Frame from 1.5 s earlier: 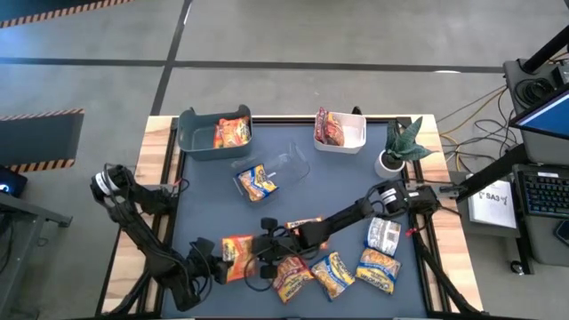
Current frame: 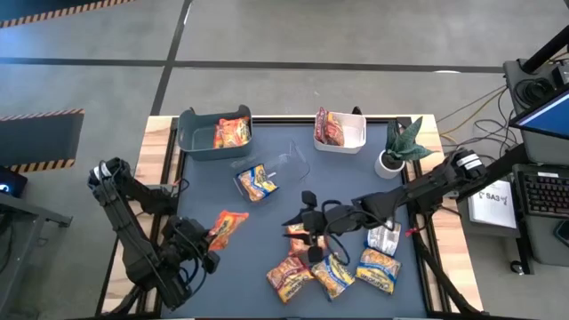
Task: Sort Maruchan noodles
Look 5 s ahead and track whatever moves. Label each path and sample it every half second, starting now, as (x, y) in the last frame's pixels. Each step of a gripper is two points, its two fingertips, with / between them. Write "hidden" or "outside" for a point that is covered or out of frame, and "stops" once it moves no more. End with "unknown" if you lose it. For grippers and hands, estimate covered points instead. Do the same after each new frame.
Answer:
orange Maruchan noodle packet: (226, 229) (230, 187) (229, 146) (215, 118) (208, 120) (202, 129) (197, 132) (196, 132) (193, 132) stops
robot's left gripper: (214, 231)/(216, 233) (223, 207)/(225, 208) (216, 152)/(218, 153) (195, 115)/(197, 117) (198, 116)/(201, 118) (193, 128)/(196, 128) (191, 130)/(194, 131) (191, 130)/(195, 131) (187, 129)/(191, 130) (182, 130)/(185, 131) (184, 126)/(186, 127)
robot's right gripper: (284, 234)/(283, 226) (299, 222)/(298, 215) (296, 205)/(296, 199) (296, 198)/(296, 194) (297, 197)/(297, 193) (297, 197)/(297, 194) stops

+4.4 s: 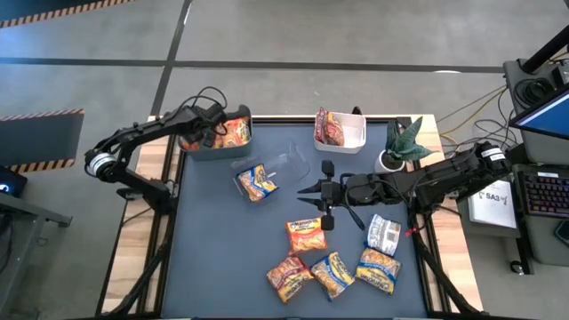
blue Maruchan noodle packet: (383, 236) (383, 236) (383, 236) (383, 236) (383, 236) (382, 235) (361, 226) (334, 213) stops
robot's left gripper: (184, 129)/(187, 131) (181, 126)/(184, 127) (216, 141)/(219, 143) (251, 186)/(252, 189) (251, 178)/(253, 181) (247, 172)/(249, 175) (249, 172)/(251, 175) (270, 199)/(271, 202) (299, 210)/(299, 213) (321, 211)/(322, 213) (324, 211)/(324, 214)
robot's right gripper: (297, 198)/(298, 194) (298, 199)/(299, 195) (310, 207)/(310, 204) (329, 225)/(331, 223) (373, 229)/(375, 227) (384, 233)/(384, 233) (350, 215)/(350, 215) (354, 213)/(354, 213) stops

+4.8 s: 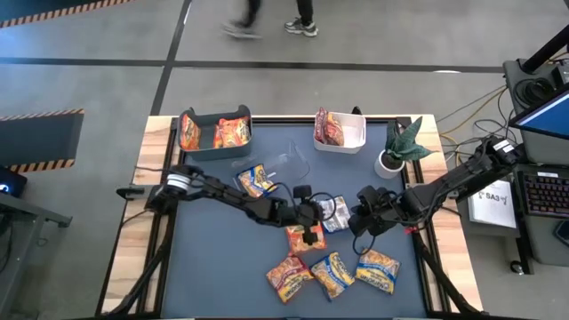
blue Maruchan noodle packet: (333, 213) (333, 213) (333, 213) (333, 213) (331, 213) (330, 213) (328, 211) (319, 201) (301, 179) (272, 174) (259, 177)
robot's left gripper: (324, 211)/(324, 213) (322, 214)/(322, 216) (319, 215)/(320, 217) (319, 215)/(319, 217) (319, 215)/(319, 217) (320, 215)/(320, 217) (322, 212)/(322, 214) (296, 193)/(296, 195) (259, 180)/(260, 182) (249, 177)/(249, 179) (247, 178)/(248, 180)
robot's right gripper: (352, 210)/(352, 210) (349, 214)/(355, 209) (341, 217)/(350, 211) (337, 217)/(346, 211) (335, 218)/(341, 214) (335, 217)/(340, 213) (335, 216)/(339, 212) (329, 205)/(331, 201) (310, 182)/(313, 176) (277, 177)/(277, 171) (266, 178)/(264, 172)

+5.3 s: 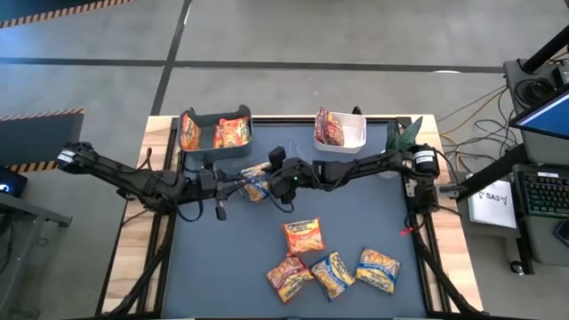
robot's left gripper: (248, 178)/(248, 180) (248, 178)/(248, 180) (249, 179)/(249, 181) (249, 179)/(250, 182) (250, 179)/(250, 182) (253, 182)/(253, 185) (271, 208)/(271, 211) (285, 226)/(285, 228) (291, 237)/(291, 239) stops
robot's right gripper: (264, 176)/(262, 170) (259, 180)/(257, 171) (256, 180)/(254, 170) (259, 184)/(258, 173) (268, 176)/(269, 170) (272, 179)/(272, 179) (295, 214)/(295, 214) (324, 238)/(324, 238) (327, 245)/(331, 238) (316, 245)/(324, 234) (312, 235)/(322, 225)

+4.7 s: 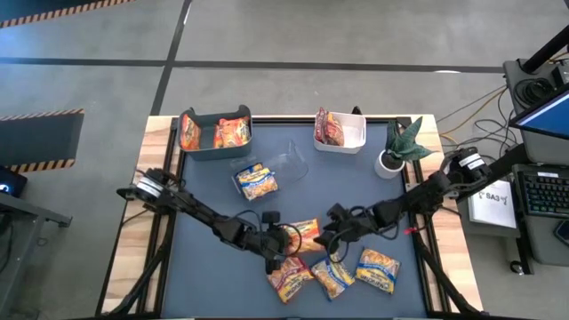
orange Maruchan noodle packet: (302, 236) (301, 236) (299, 236) (299, 236) (298, 235) (296, 232) (298, 223) stops
robot's left gripper: (290, 240)/(290, 242) (288, 240)/(289, 242) (288, 239)/(288, 241) (288, 239)/(288, 241) (285, 235)/(285, 237) (282, 230)/(283, 232) (276, 219)/(276, 221) (273, 210)/(274, 220) (278, 209)/(279, 228) (290, 216)/(291, 235) (292, 222)/(293, 229)
robot's right gripper: (314, 240)/(323, 230) (310, 236)/(319, 226) (302, 239)/(309, 230) (303, 237)/(307, 231) (303, 236)/(306, 231) (302, 234)/(304, 229) (301, 225)/(303, 219) (300, 223)/(301, 216) (301, 222)/(301, 214) (301, 227)/(300, 219) (301, 228)/(300, 219)

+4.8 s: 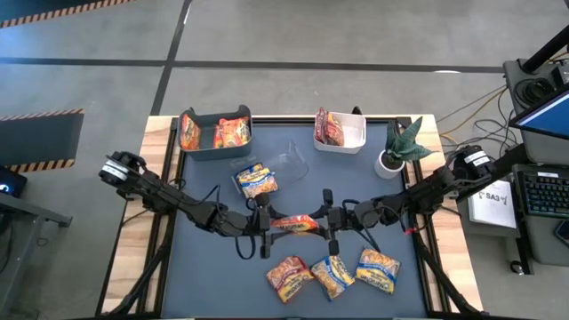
orange Maruchan noodle packet: (294, 224) (294, 223) (287, 214) (264, 179) (238, 138) (220, 121) (204, 118) (199, 119) (198, 123) (195, 128) (198, 131)
robot's left gripper: (292, 220)/(293, 232) (292, 222)/(293, 229) (285, 217)/(286, 223) (259, 181)/(262, 187) (226, 137)/(231, 140) (211, 120)/(217, 122) (197, 123)/(202, 125) (194, 124)/(199, 126) (194, 130)/(199, 131) stops
robot's right gripper: (301, 227)/(300, 220) (301, 228)/(300, 216) (310, 221)/(309, 203) (319, 201)/(322, 183) (325, 188)/(330, 171) stops

